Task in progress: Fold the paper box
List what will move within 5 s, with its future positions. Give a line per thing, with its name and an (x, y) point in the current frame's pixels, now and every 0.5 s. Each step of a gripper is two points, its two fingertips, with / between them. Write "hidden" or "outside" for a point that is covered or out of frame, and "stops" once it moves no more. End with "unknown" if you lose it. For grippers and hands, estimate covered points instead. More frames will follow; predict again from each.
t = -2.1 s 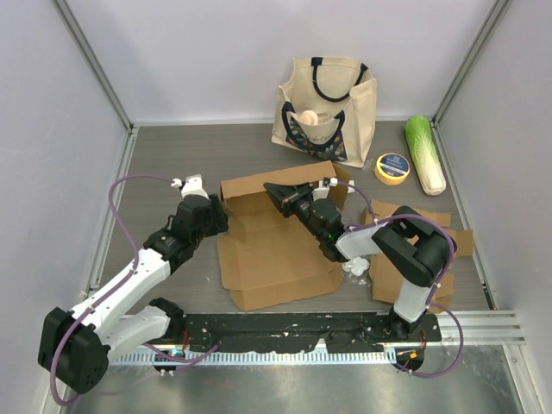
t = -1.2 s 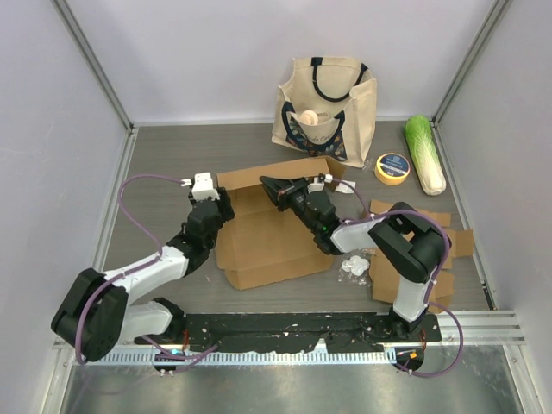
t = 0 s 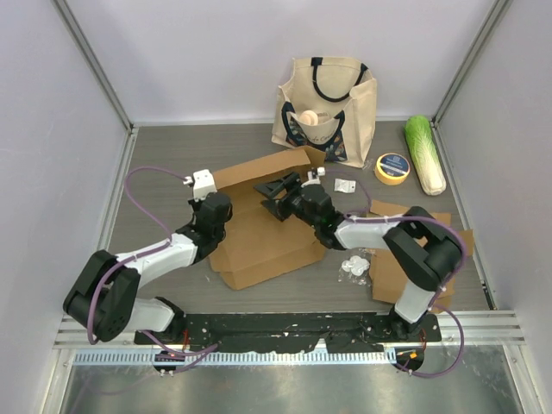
brown cardboard box: (266, 217) (265, 228) stops
robot's right gripper: (255, 186)/(262, 200) (300, 185)/(321, 184) (301, 186)/(322, 185) (286, 164)/(305, 164) (283, 170)/(285, 171) (298, 178)/(312, 182) (314, 204)/(314, 204) (309, 194)/(310, 194) (292, 197)/(292, 197) (296, 201)/(300, 200) (316, 223)/(316, 223)

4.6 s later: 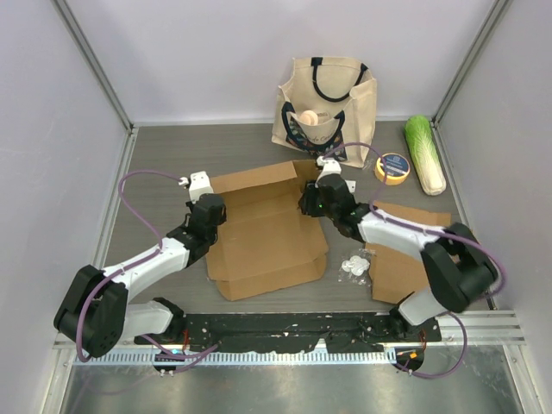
brown cardboard box: (266, 229) (267, 228) (267, 228) (267, 228) (267, 227) (265, 227) (264, 223) (262, 217) (257, 224) (251, 221) (248, 211)
robot's left gripper: (211, 206)/(212, 205) (211, 205)/(213, 205) (212, 205)/(213, 205) (212, 205)/(214, 205) (200, 210)/(213, 205) (299, 234)/(299, 234) (314, 235)/(315, 235) (310, 230)/(310, 230) (302, 235)/(311, 235) (287, 218)/(303, 220) (298, 212)/(300, 212)
robot's right gripper: (301, 202)/(309, 202) (319, 230)/(320, 230) (318, 189)/(339, 189) (320, 187)/(322, 186) (320, 186)/(321, 186) (320, 191)/(321, 191) (319, 192)/(319, 192) (312, 195)/(313, 195) (303, 201)/(303, 202) stops

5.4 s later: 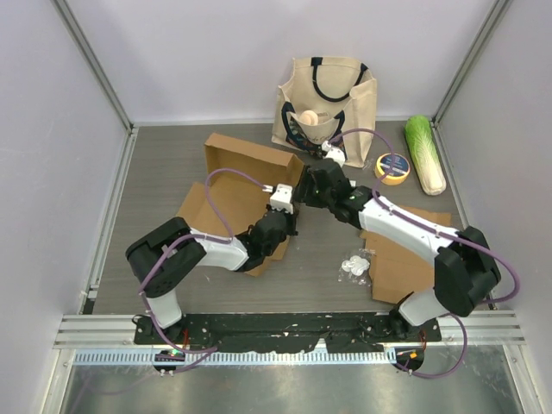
robot's left gripper: (296, 209)/(296, 209) (275, 207)/(286, 209) (256, 223)/(256, 223) (264, 229)/(264, 229) (271, 232)/(272, 232) (282, 218)/(282, 218) (282, 224)/(282, 223) stops
robot's right gripper: (294, 193)/(309, 195) (312, 179)/(332, 179) (318, 190)/(337, 188) (292, 195)/(307, 185) (287, 190)/(302, 181) (303, 190)/(319, 182) (296, 198)/(310, 188) (271, 204)/(285, 192) (305, 180)/(325, 174) (300, 194)/(315, 185) (277, 186)/(290, 174)

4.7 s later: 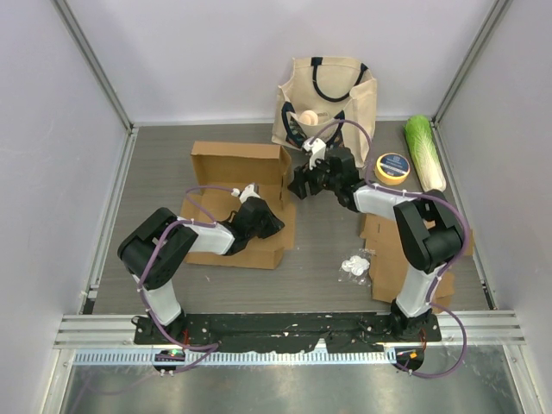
brown cardboard box: (238, 205) (238, 205) (237, 205) (250, 223) (260, 229) (264, 228) stops
robot's left gripper: (282, 224)/(282, 224) (282, 224)/(282, 224) (282, 224)/(282, 224) (255, 227)/(265, 225) (204, 219)/(220, 213) (200, 214)/(221, 208) (211, 199)/(214, 198) (207, 197)/(225, 192) (210, 198)/(226, 193) (209, 210)/(231, 202) (237, 217)/(253, 215)
robot's right gripper: (289, 188)/(302, 177) (270, 186)/(284, 173) (269, 172)/(279, 166) (272, 173)/(274, 172) (285, 176)/(287, 176) (286, 177)/(288, 176) (293, 179)/(295, 178) (288, 182)/(297, 179) (294, 182)/(295, 182) (290, 194)/(312, 188) (308, 245)/(328, 243)

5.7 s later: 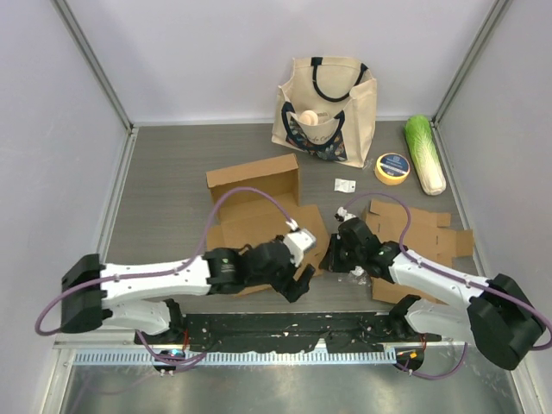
brown cardboard box: (262, 224) (260, 220) (254, 218) (248, 223) (212, 222) (230, 217) (245, 210) (245, 202) stops
clear plastic bag of white pieces: (355, 266) (355, 266) (355, 266) (355, 266) (355, 266) (355, 266) (355, 265) (354, 264) (309, 247) (270, 232) (262, 230)
robot's left gripper: (290, 268)/(309, 288) (294, 257)/(304, 276) (291, 253)/(300, 275) (293, 260)/(294, 261) (263, 205)/(264, 205) (211, 158)/(211, 158) (200, 159)/(200, 159) (192, 151)/(192, 150) (192, 158)/(192, 157) (193, 162)/(193, 162) (195, 163)/(195, 162)
robot's right gripper: (321, 266)/(322, 266) (315, 264)/(316, 264) (310, 260)/(311, 260) (309, 245)/(321, 247) (334, 196)/(354, 199) (302, 243)/(323, 235) (339, 243)/(364, 249) (346, 256)/(360, 257) (315, 246)/(322, 245) (247, 219)/(272, 206) (297, 194)/(321, 182)

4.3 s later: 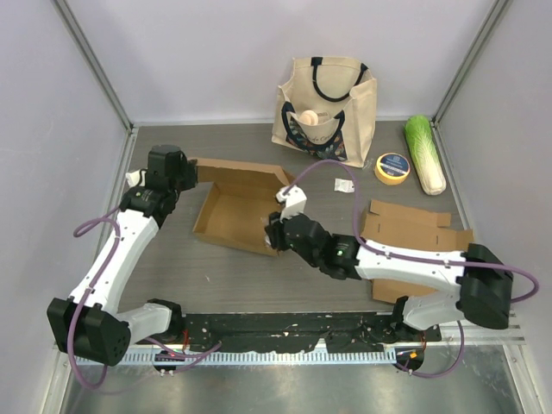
brown cardboard box: (245, 205) (245, 204) (245, 203) (243, 198) (248, 189) (260, 192) (260, 195) (265, 186) (258, 194) (257, 198) (260, 199)
clear plastic bag of white pieces: (273, 233) (265, 231) (256, 228) (248, 228) (249, 231) (262, 236) (265, 239) (278, 229) stops
robot's left gripper: (193, 162)/(193, 161) (194, 162)/(194, 162) (196, 166)/(194, 159) (174, 198)/(186, 170) (189, 210)/(207, 193) (197, 174)/(215, 163) (208, 158)/(215, 155) (223, 155)/(224, 155) (213, 169)/(213, 168) (213, 167)/(213, 167) (214, 171)/(216, 170)
robot's right gripper: (266, 228)/(276, 224) (279, 211)/(304, 198) (288, 202)/(304, 191) (300, 184)/(303, 182) (304, 173)/(304, 173) (315, 175)/(315, 175) (316, 174)/(316, 174) (313, 164)/(314, 164) (302, 173)/(302, 173) (301, 175)/(302, 175) (302, 178)/(304, 177)

